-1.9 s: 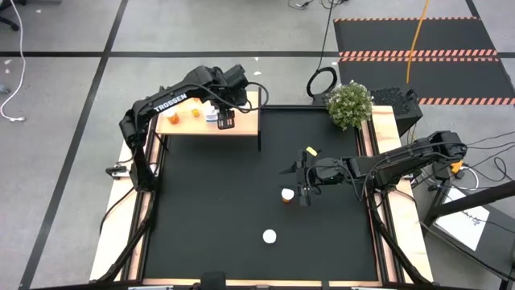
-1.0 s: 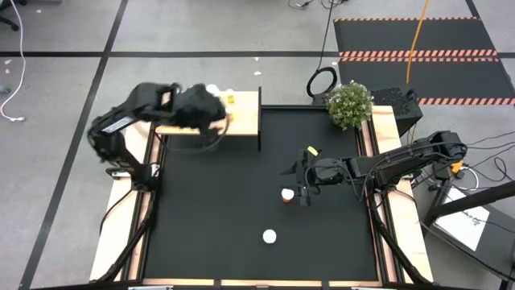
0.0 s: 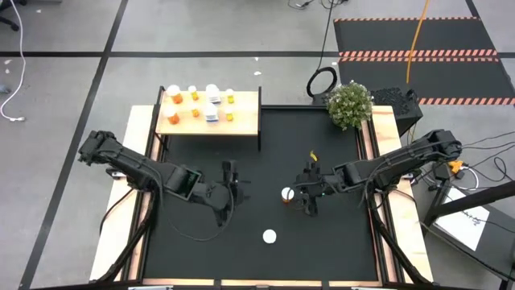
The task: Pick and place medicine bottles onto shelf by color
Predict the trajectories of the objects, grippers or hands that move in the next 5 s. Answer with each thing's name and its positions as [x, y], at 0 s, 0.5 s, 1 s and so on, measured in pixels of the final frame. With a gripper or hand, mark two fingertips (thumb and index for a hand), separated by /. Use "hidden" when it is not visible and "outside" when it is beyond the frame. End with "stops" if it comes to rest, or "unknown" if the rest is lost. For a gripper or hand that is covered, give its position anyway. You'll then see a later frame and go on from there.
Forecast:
left gripper: [251, 182]/[249, 197] [257, 184]/[255, 199] [271, 179]/[270, 193] [277, 186]/[274, 200] [281, 191]/[277, 205] [279, 192]/[275, 205] [277, 194]/[274, 205] [272, 196]/[268, 207] [265, 198]/[261, 211] [259, 201]/[255, 214] [255, 203]/[253, 215]
right gripper: [289, 185]/[288, 201] [284, 191]/[284, 205] [282, 193]/[282, 205] [281, 193]/[281, 205] [280, 192]/[280, 205] [278, 189]/[278, 203] [276, 186]/[277, 201] [274, 185]/[275, 200] [271, 186]/[272, 199] [270, 186]/[270, 198] [270, 177]/[271, 190]

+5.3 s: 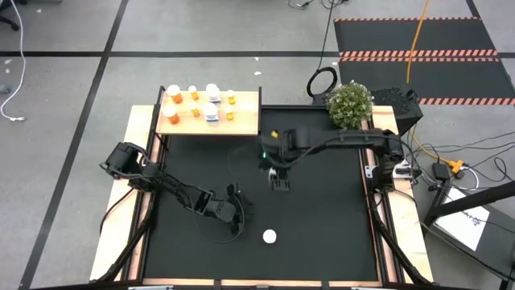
large orange bottle with white cap: [272, 173] [267, 121] [254, 92] [250, 89] [251, 94] [253, 97] [253, 97] [253, 97] [251, 99] [243, 100] [234, 100]
right gripper: [271, 164]/[273, 177] [270, 112]/[271, 124] [257, 84]/[257, 96] [253, 81]/[250, 93] [254, 86]/[250, 98] [255, 90]/[251, 101] [255, 90]/[251, 101] [255, 90]/[251, 101] [255, 90]/[250, 101] [253, 90]/[250, 103] [251, 91]/[249, 105]
operator's hand: outside outside [285, 284]/[299, 280] [278, 275]/[290, 271] [272, 270]/[283, 266] [271, 271]/[281, 267] stops

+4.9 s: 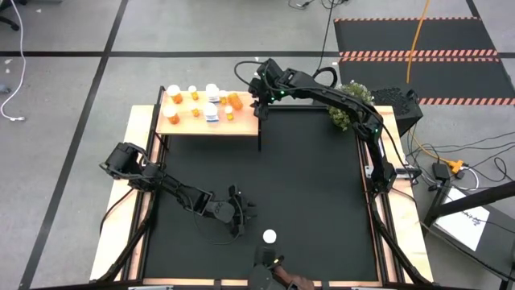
right gripper: [251, 91]/[249, 106] [250, 89]/[247, 103] [242, 92]/[238, 106] [240, 95]/[234, 108] [239, 96]/[233, 107] [238, 97]/[233, 105] [240, 95]/[236, 103] [243, 90]/[237, 100] [244, 89]/[239, 101] [244, 91]/[239, 104] [245, 95]/[241, 107]
operator's hand: [269, 270]/[278, 266] [267, 280]/[278, 274] [262, 281]/[274, 274] [261, 280]/[273, 272] [258, 278]/[273, 271] [258, 278]/[274, 271] [260, 279]/[277, 272] [263, 278]/[280, 271] stops

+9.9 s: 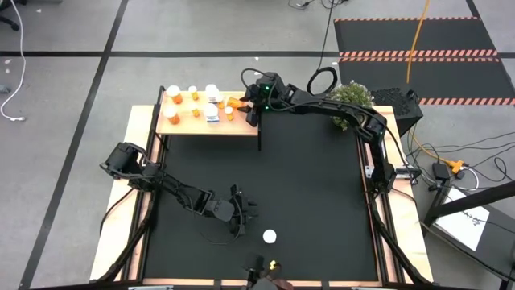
large orange bottle with white cap: [236, 103] [243, 98] [259, 114] [271, 146] [272, 167] [270, 171] [268, 172] [263, 172] [261, 177] stops
left gripper: [259, 205]/[259, 215] [259, 205]/[259, 215] [258, 194]/[258, 206] [257, 180]/[260, 195] [264, 169]/[268, 189] [266, 167]/[270, 184] [267, 165]/[270, 180] [267, 167]/[267, 179] [266, 173]/[266, 184] stops
right gripper: [240, 99]/[237, 109] [248, 94]/[245, 103] [265, 108]/[263, 118] [277, 140]/[279, 151] [277, 161]/[281, 173] [275, 164]/[279, 177] [272, 164]/[276, 178] [271, 157]/[271, 172] [260, 166]/[264, 182] [257, 170]/[262, 185] [255, 171]/[261, 185]
operator's hand: [262, 275]/[274, 269] [279, 285]/[290, 279] outside outside outside outside outside outside outside outside outside

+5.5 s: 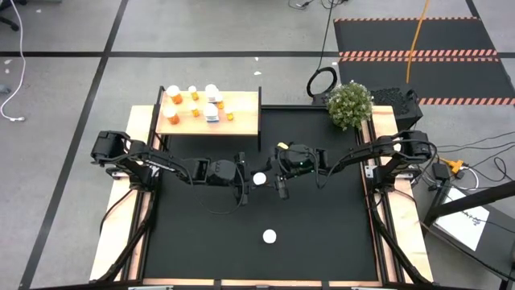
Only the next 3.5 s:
large orange bottle with white cap: [259, 180] [260, 180] [260, 176] [253, 157] [257, 120] [256, 98] [252, 98] [247, 99]
left gripper: [265, 175]/[265, 186] [257, 173]/[258, 189] [249, 174]/[250, 193] [241, 184]/[241, 201] [238, 184]/[240, 201] [237, 182]/[239, 198] [237, 176]/[240, 193] [237, 171]/[241, 187]
right gripper: [254, 172]/[260, 185] [256, 172]/[261, 185] [255, 168]/[260, 182] [249, 151]/[251, 163] [254, 110]/[254, 123] [255, 87]/[253, 100] [250, 87]/[247, 99] [245, 88]/[242, 98]

